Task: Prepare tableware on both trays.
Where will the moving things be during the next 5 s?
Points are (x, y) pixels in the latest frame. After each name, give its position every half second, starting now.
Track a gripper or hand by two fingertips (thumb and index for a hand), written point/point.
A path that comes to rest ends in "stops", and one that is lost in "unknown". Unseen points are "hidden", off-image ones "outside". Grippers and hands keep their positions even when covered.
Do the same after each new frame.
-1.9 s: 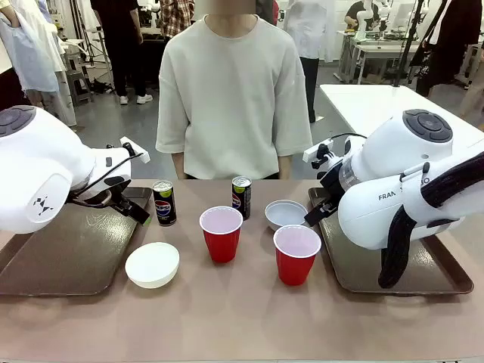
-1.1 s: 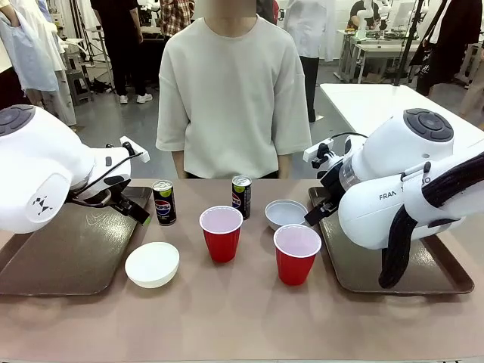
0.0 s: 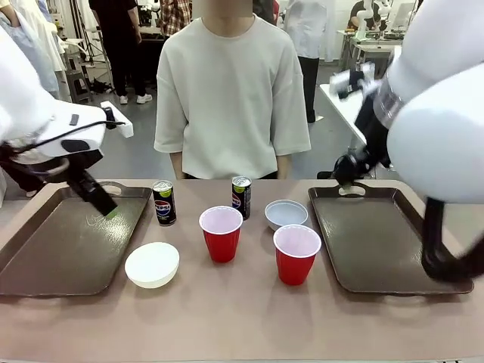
red plastic cup: (222, 233) (222, 233) (222, 233) (222, 233) (222, 233) (222, 233) (222, 233) (222, 233) (223, 233) (225, 135) (228, 71)
hand on the right: outside outside outside outside outside outside (256, 142)/(257, 153) (218, 191)/(241, 214) (215, 206)/(236, 234) (238, 125)/(217, 148) (251, 75)/(205, 81)
robot's left gripper: (112, 213)/(86, 188) (96, 220)/(70, 192) (97, 208)/(77, 193) (46, 162)/(47, 178) (1, 155)/(2, 178) outside outside (53, 187)/(36, 194) (115, 222)/(88, 205) (135, 268)/(107, 250) (138, 272)/(110, 255)
robot's right gripper: (383, 165)/(344, 184) (410, 198)/(365, 222) (405, 190)/(363, 197) (453, 173)/(434, 146) outside/(482, 155) outside stops

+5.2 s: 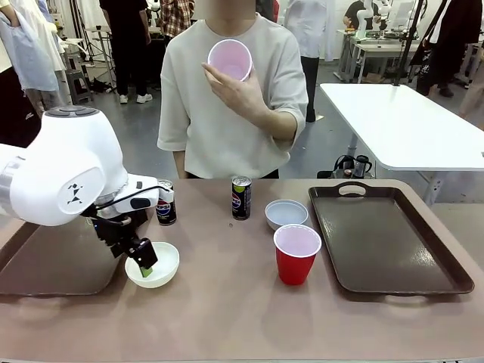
white bowl: (152, 265) (152, 265) (152, 265) (153, 265) (154, 263) (145, 264) (140, 243) (136, 215) (91, 196) (72, 189) (54, 200)
red plastic cup: (230, 61) (335, 140) (395, 200) stops
black Pepsi can: (164, 203) (164, 203) (164, 203) (164, 203) (164, 203) (164, 203) (164, 203) (164, 203) (164, 203) (144, 198) (104, 195)
hand on the left: outside outside outside outside outside outside outside (188, 167)/(184, 173) (178, 180)/(154, 181) (154, 190)/(136, 190) (110, 188)/(90, 184)
hand on the right: (252, 70)/(203, 64) (328, 131)/(348, 131) (377, 195)/(418, 183) (370, 166)/(402, 162) outside outside outside outside outside outside outside
robot's left gripper: (146, 273)/(120, 254) (156, 264)/(131, 247) (154, 263)/(138, 253) (145, 258)/(143, 256) (139, 254)/(138, 253) (127, 259)/(125, 259) (117, 218)/(116, 218) (114, 211)/(113, 211) (72, 195)/(70, 195) (49, 187)/(48, 187) (31, 200)/(29, 200)

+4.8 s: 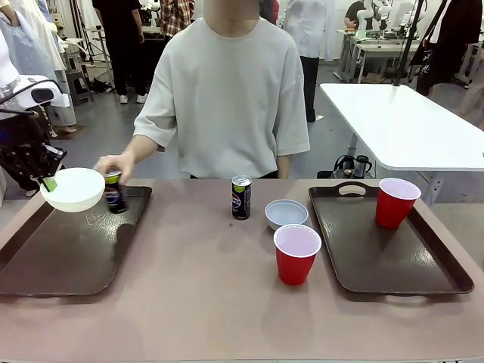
white bowl: (73, 190) (26, 216) (35, 222) (74, 234) (79, 237) (84, 241) (88, 244) stops
black Pepsi can: (114, 191) (89, 201) stops
hand on the left: (122, 182)/(101, 175) (92, 196)/(73, 197) (78, 144)/(68, 147) outside outside outside outside outside outside outside outside
robot's left gripper: (49, 189)/(47, 189) (0, 215)/outside (12, 220)/(10, 220) (52, 234)/(50, 234) (80, 242)/(51, 244) (75, 239)/(52, 240) (77, 202)/(54, 214) (15, 159)/(13, 188) outside stops
robot's right gripper: outside outside outside outside outside outside outside outside outside outside/(482, 164) (463, 186)/(416, 175)

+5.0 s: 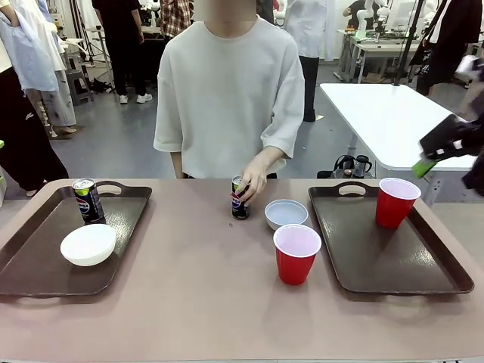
black Pepsi can: (241, 197) (231, 178) (219, 64) (227, 84) (246, 108) (279, 138) (312, 167) (346, 197) (352, 203) stops
hand on the right: (235, 182)/(236, 195) (234, 161)/(234, 180) (231, 60)/(203, 64) (239, 81)/(215, 84) (244, 94)/(222, 96) outside outside outside outside outside outside
robot's right gripper: (463, 186)/(416, 175) (400, 210)/(358, 206) (400, 208)/(358, 204) (374, 198)/(337, 205) (352, 197)/(318, 203) (380, 211)/(341, 217) (380, 211)/(341, 217) (403, 224)/(362, 232) (378, 211)/(340, 217) (361, 198)/(325, 204) (335, 185)/(302, 189)

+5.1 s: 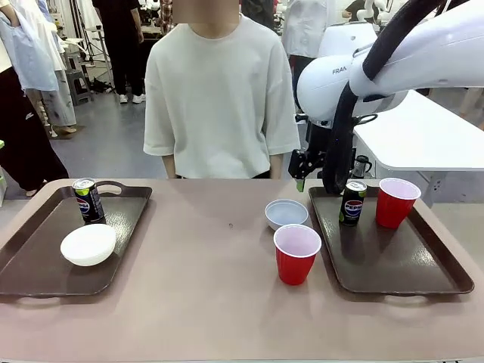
red plastic cup: (296, 253) (296, 253) (296, 253) (297, 252) (272, 187) (227, 82) (198, 82) (132, 162) (126, 189) stops
hand on the left: outside outside (235, 185)/(229, 200) (294, 220)/(286, 241) (262, 168)/(278, 186) (206, 81)/(238, 83) (180, 80)/(203, 76) (141, 138)/(114, 143) (135, 173)/(105, 167) (102, 144)/(93, 150) outside
robot's right gripper: (334, 185)/(301, 189) (335, 193)/(302, 196) (320, 199)/(289, 201) (406, 186)/(367, 195) (444, 204)/(403, 215) (445, 202)/(403, 214) (445, 202)/(403, 214) (418, 198)/(378, 207) (342, 183)/(306, 183) (335, 183)/(300, 183) (317, 197)/(287, 197)

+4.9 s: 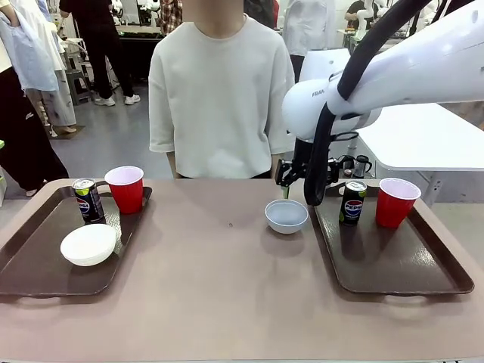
light blue bowl: (287, 216) (287, 216) (287, 216) (287, 216) (290, 209) (295, 199) (300, 189) (324, 202) (352, 220) (356, 233) (357, 241)
robot's right gripper: (321, 195)/(288, 195) (316, 201)/(289, 201) (315, 205)/(289, 204) (305, 212)/(295, 212) (300, 213)/(298, 212) (302, 204)/(301, 205) (325, 184)/(324, 184) (338, 191)/(337, 191) (380, 218)/(378, 218) (375, 235)/(373, 235) (395, 228)/(365, 229)

